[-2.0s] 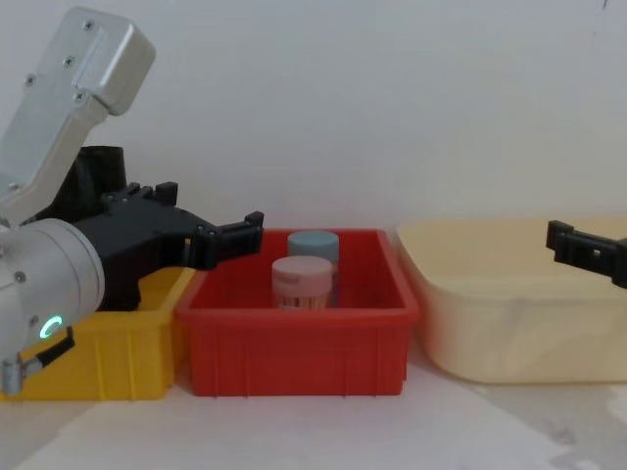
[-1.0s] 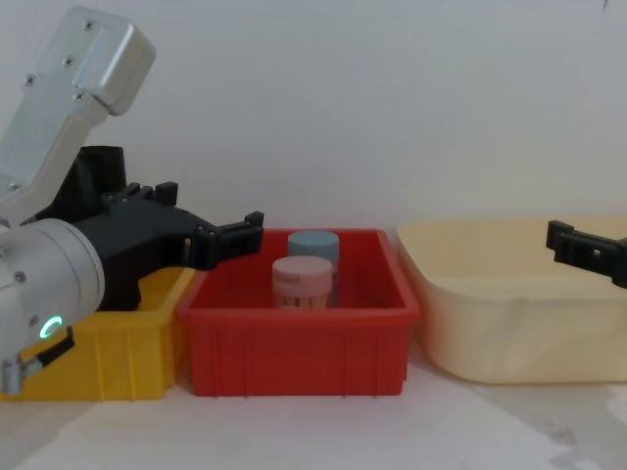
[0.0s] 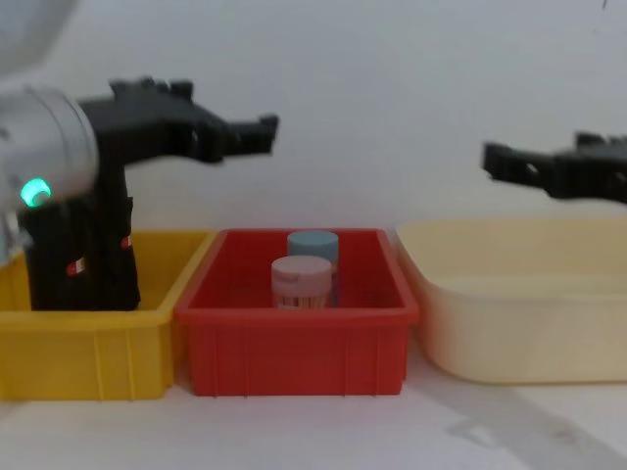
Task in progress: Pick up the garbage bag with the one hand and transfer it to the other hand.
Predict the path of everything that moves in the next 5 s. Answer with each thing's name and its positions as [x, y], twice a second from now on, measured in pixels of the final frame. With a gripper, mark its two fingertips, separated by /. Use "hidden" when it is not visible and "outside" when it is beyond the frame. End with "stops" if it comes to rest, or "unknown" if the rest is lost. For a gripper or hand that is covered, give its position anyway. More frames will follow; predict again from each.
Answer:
left gripper: [271, 135]/[184, 98] [135, 69]/[49, 29] [12, 121]/[0, 83] [20, 175]/[0, 137] [47, 211]/[0, 174] [86, 204]/[8, 184] [96, 202]/[43, 185] [103, 201]/[76, 190] [106, 201]/[87, 192] stops
right gripper: [487, 161]/[580, 146] [347, 74]/[441, 63] [245, 113]/[318, 102] [212, 141]/[276, 128] [197, 153]/[256, 137] [206, 168]/[263, 153] [217, 194]/[272, 179] [234, 225]/[285, 210] [250, 255]/[298, 239] [258, 276]/[303, 257] [264, 280]/[299, 263]

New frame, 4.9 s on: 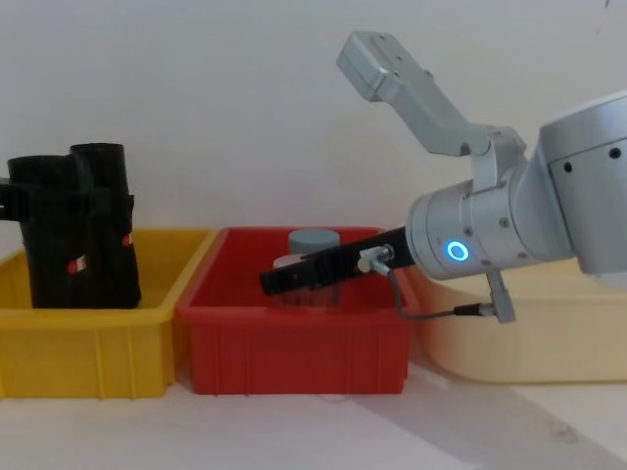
black garbage bag roll: [57, 260] [64, 241] [71, 221] [85, 155] [148, 29] [267, 1] [389, 26] [430, 70] [434, 87] [435, 91] [436, 93]
toothpick jar with pink lid: [303, 309] [302, 292] [302, 275] [301, 219] [336, 89] [439, 16] [534, 43] [554, 95] [498, 289] stops
left gripper: [108, 201]/[88, 192] [109, 183]/[91, 175] [109, 165]/[94, 157] [121, 99]/[105, 92] [174, 14]/[159, 13] [296, 0]/[281, 0] [427, 0]/[412, 0] [471, 10]/[456, 4] [476, 33]/[460, 27] [477, 38]/[462, 32] [478, 41]/[463, 35]
right gripper: [264, 284]/[300, 265] [265, 266]/[294, 251] [267, 249]/[288, 237] [268, 190]/[284, 183] [305, 60]/[321, 55] [409, 7]/[424, 6] [503, 20]/[518, 16] [520, 70]/[539, 67] [509, 92]/[591, 65] [466, 106]/[545, 79] [430, 119]/[503, 97]

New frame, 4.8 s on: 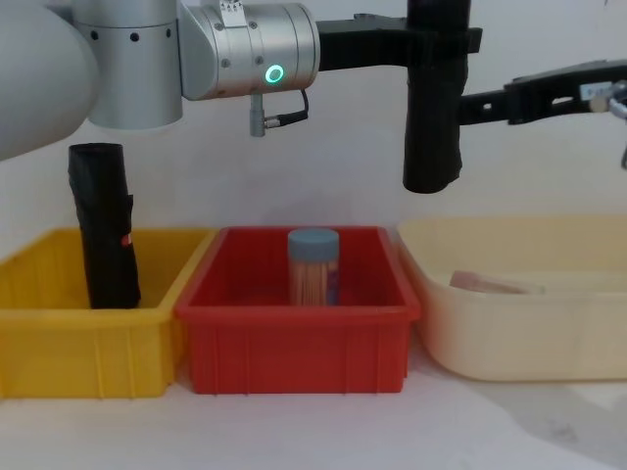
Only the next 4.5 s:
black garbage bag roll: [436, 93] [437, 94] [437, 94] [437, 94] [436, 92] [435, 90] [447, 90] [511, 87] [597, 193] [625, 276]
left gripper: [478, 41]/[462, 34] [479, 42]/[463, 35] [479, 42]/[463, 35] [479, 42]/[463, 35] [478, 42]/[462, 35] [479, 43]/[457, 34] [489, 45]/[438, 29] [492, 47]/[426, 26] stops
right gripper: [440, 115]/[517, 88] [416, 127]/[481, 111] [399, 129]/[460, 115] [384, 129]/[444, 115] [389, 129]/[424, 120] [392, 128]/[415, 123] [404, 128]/[426, 122] [467, 123]/[487, 118] [526, 125]/[554, 119] [547, 125]/[580, 119]

